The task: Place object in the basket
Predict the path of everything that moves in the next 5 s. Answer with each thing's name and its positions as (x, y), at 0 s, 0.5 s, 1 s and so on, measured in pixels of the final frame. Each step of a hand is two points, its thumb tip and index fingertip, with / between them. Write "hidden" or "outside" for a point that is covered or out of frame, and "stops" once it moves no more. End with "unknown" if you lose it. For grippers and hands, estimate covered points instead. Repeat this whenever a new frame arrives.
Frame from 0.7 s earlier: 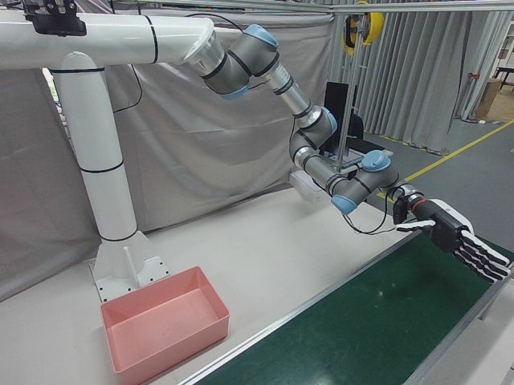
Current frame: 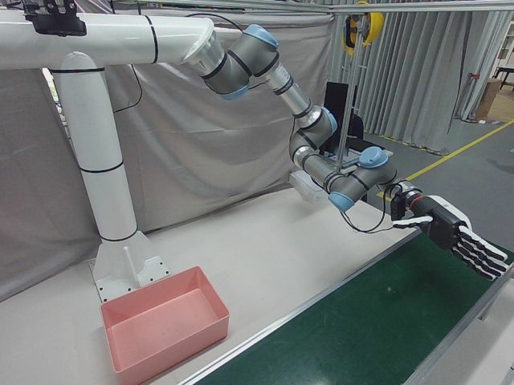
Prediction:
yellow-capped drink bottle: hidden hidden hidden hidden hidden hidden hidden hidden (229, 383) (257, 372) (285, 358)
five-fingered robot hand: (393, 224)/(507, 257) (391, 222)/(504, 255) (389, 222)/(503, 253) (389, 222)/(503, 253) (386, 226)/(498, 259) (379, 236)/(487, 275) (374, 244)/(479, 286) (378, 243)/(485, 281) (382, 242)/(492, 276) stops

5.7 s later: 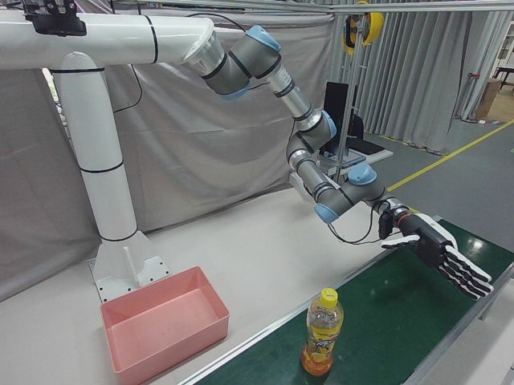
yellow-capped drink bottle: (322, 334) (344, 317) (363, 303) (377, 294) (366, 282) (338, 269) (311, 256) (245, 252) (199, 251) (174, 253) (167, 283)
five-fingered robot hand: (381, 245)/(491, 279) (363, 259)/(467, 305) (349, 269)/(450, 321) (346, 269)/(446, 317) (332, 264)/(411, 300) (311, 254)/(357, 275) (290, 244)/(303, 250) (227, 239)/(230, 250) (182, 237)/(180, 252) (157, 239)/(153, 255) (147, 222)/(133, 273)

